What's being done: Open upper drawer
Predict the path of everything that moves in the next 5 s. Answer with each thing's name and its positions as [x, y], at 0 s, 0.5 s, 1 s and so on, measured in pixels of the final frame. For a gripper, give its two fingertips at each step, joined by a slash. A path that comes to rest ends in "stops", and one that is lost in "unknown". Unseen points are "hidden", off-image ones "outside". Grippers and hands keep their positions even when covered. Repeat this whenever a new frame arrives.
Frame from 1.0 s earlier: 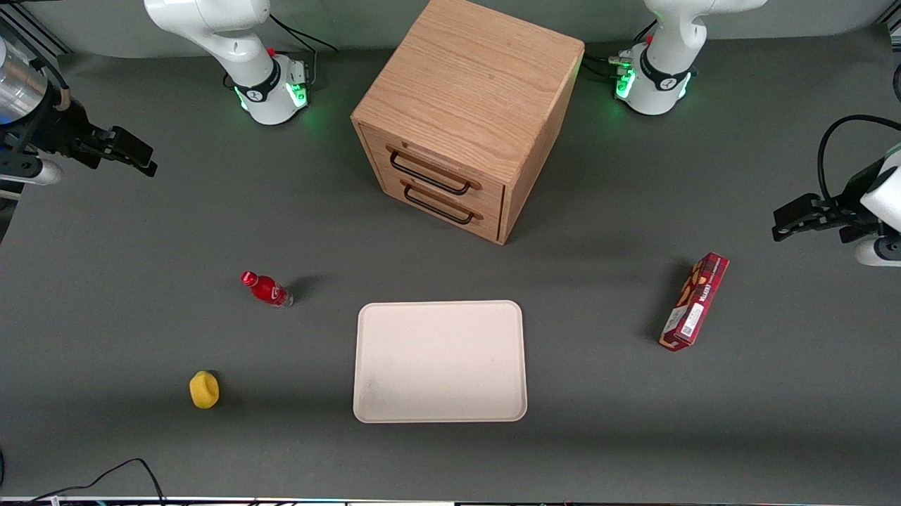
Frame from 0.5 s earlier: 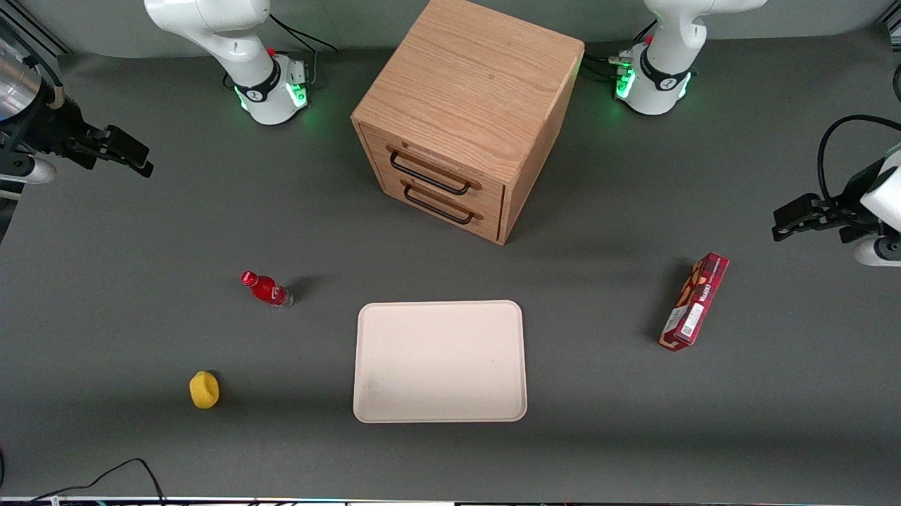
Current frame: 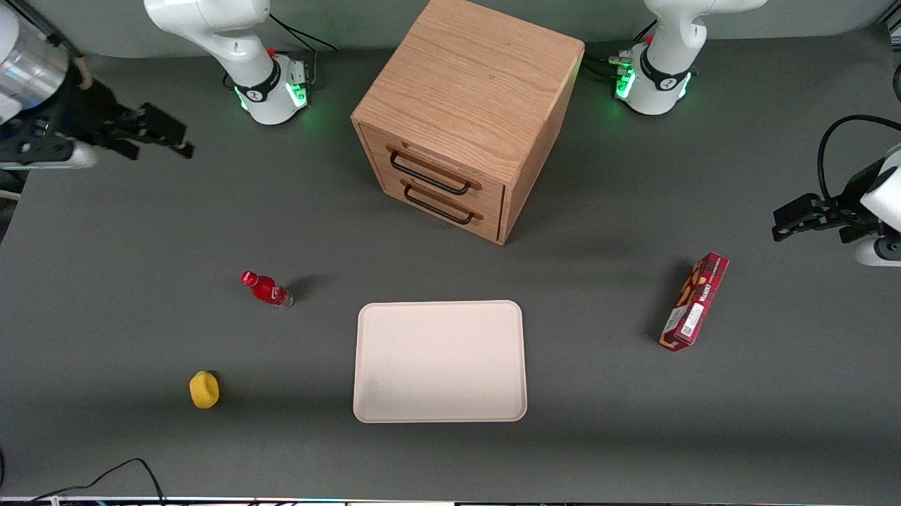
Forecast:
wooden upper drawer with black handle: [462, 117] [462, 117] [462, 117] [462, 117] [462, 117] [459, 121] [447, 143] [427, 177] [414, 201] [406, 214] [403, 219]
gripper: [140, 156]/[190, 154] [274, 156]/[320, 128] [363, 187]/[392, 146] [416, 205]/[436, 164] [417, 218]/[435, 178] [418, 220]/[436, 181] [400, 270]/[421, 233] [380, 289]/[399, 251] [366, 310]/[384, 271] [351, 330]/[368, 289] [338, 326]/[361, 279]

